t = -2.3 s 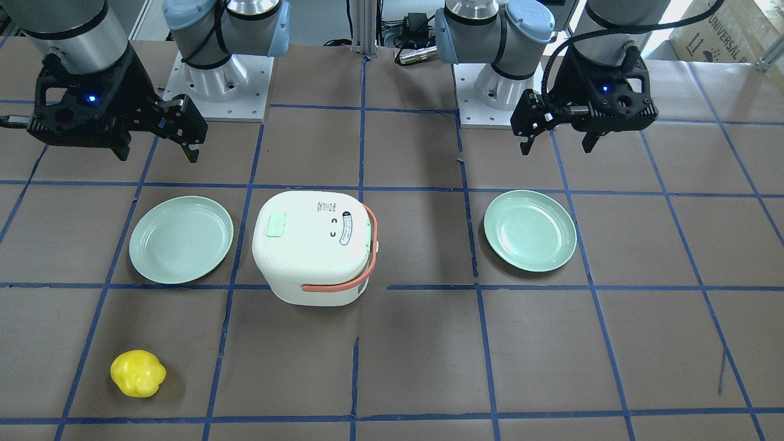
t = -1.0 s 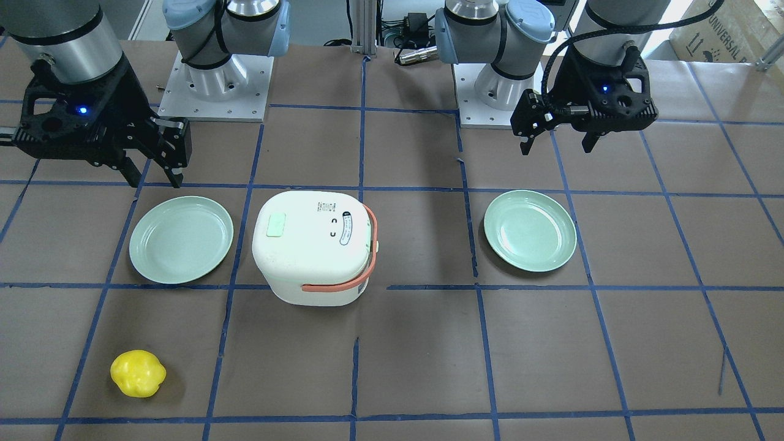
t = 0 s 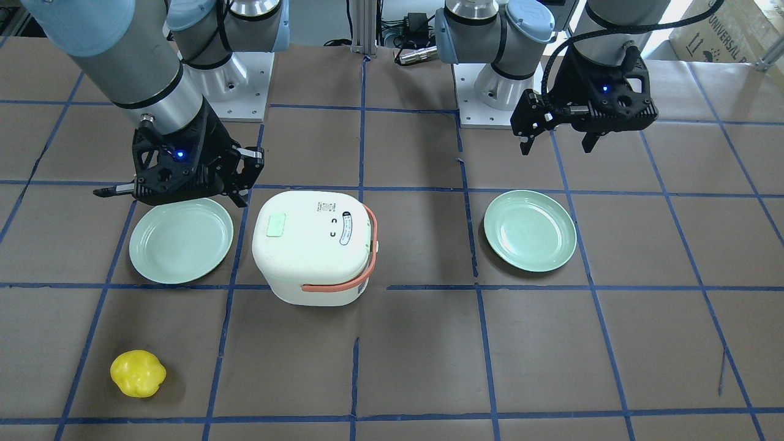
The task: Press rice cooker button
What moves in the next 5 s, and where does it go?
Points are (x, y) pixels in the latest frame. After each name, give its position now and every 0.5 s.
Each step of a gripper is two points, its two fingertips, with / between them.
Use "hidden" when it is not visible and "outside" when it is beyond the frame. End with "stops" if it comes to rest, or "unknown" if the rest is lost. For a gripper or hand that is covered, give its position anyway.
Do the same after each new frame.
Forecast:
robot's right gripper: (253, 203)/(252, 203) (263, 220)/(262, 220) (270, 227)/(269, 227) (271, 230)/(271, 230) (271, 230)/(271, 230) (275, 228)/(275, 228) (274, 232)/(274, 232) (275, 235)/(275, 235) (276, 240)/(276, 240) (276, 240)/(276, 240) (275, 228)/(274, 228)

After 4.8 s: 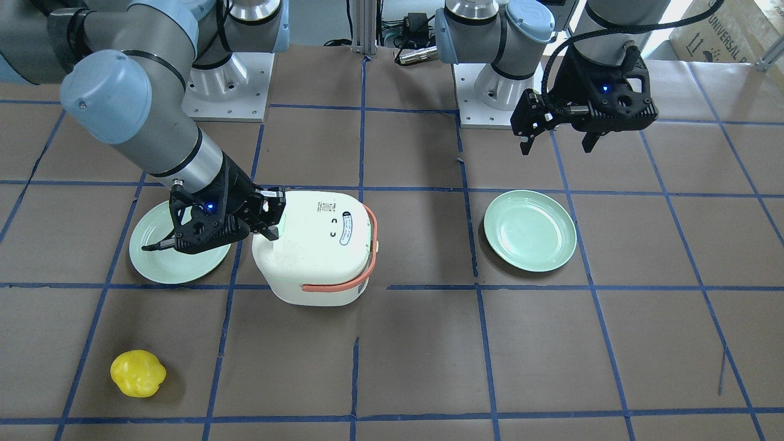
robot's right gripper: (275, 234)/(275, 234) (275, 225)/(274, 226) (277, 228)/(276, 228) (277, 231)/(276, 232) (277, 234)/(277, 234) (277, 234)/(277, 234) (272, 211)/(268, 212) (248, 193)/(212, 201) (217, 188)/(148, 195) (193, 199)/(123, 200) (190, 200)/(121, 199)

